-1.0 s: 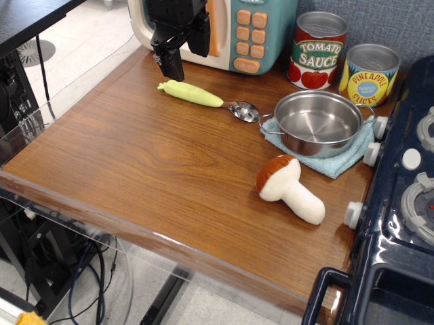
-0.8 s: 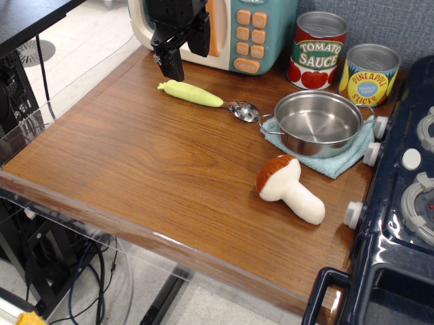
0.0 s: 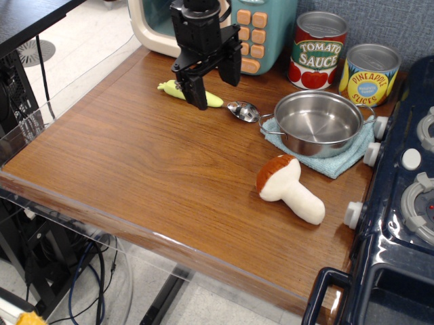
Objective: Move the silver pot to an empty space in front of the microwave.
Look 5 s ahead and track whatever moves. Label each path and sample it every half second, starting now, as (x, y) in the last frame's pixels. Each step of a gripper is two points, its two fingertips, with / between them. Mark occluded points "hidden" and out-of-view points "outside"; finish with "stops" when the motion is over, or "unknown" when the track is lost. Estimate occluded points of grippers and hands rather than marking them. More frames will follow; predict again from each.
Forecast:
silver pot: (318, 124) (318, 124) (318, 124) (319, 123) (323, 121) (326, 116) (307, 111) (231, 84) (133, 89) (95, 108) (92, 110)
black robot gripper: (201, 108)/(233, 85) (230, 113)/(265, 85) (281, 150)/(315, 122) (294, 153)/(322, 130) (302, 154)/(322, 136) (301, 143)/(309, 133) (285, 133)/(292, 123) (205, 110)/(211, 101) (113, 116)/(119, 107) (83, 135)/(88, 126) (84, 142)/(90, 131)

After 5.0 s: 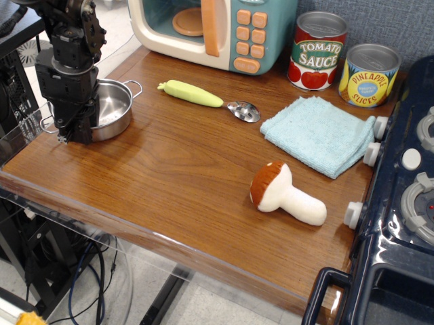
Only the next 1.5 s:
black robot gripper: (84, 142)/(90, 131) (85, 130)/(97, 109) (85, 118)/(104, 87) (85, 114)/(106, 79)

